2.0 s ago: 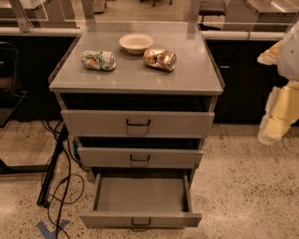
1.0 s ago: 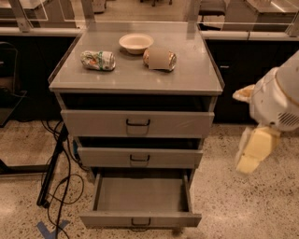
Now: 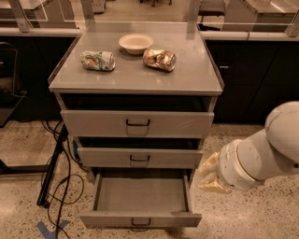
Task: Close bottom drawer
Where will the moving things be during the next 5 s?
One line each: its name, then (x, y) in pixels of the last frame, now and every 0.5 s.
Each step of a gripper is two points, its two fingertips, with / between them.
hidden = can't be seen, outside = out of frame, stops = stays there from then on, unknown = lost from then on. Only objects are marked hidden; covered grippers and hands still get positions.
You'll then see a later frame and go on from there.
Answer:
robot gripper with yellow fingers: (198, 173)/(199, 187) (196, 177)/(197, 187) (194, 180)/(195, 186) (190, 185)/(191, 189) (183, 193)/(184, 197) (177, 200)/(178, 203) (176, 204)/(176, 208) (175, 205)/(175, 209) (171, 211)/(172, 214) (169, 217)/(170, 220) (169, 221)/(170, 224)

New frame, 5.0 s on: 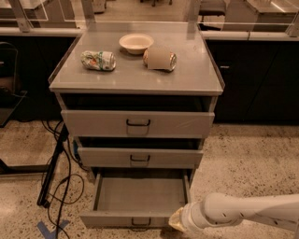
grey drawer with black handle: (141, 199) (141, 199) (141, 199) (141, 199) (141, 199) (141, 199) (141, 199) (141, 195) (141, 190) (141, 187) (141, 185)
robot gripper with yellow fingers: (169, 221)/(170, 224) (170, 218)/(171, 221) (171, 216)/(171, 218) (168, 219)/(168, 222) (165, 224)/(166, 227) (164, 228)/(165, 231) (164, 228)/(165, 231) (165, 218)/(162, 231) (166, 209)/(158, 230) (166, 202)/(156, 225) (161, 200)/(158, 211)

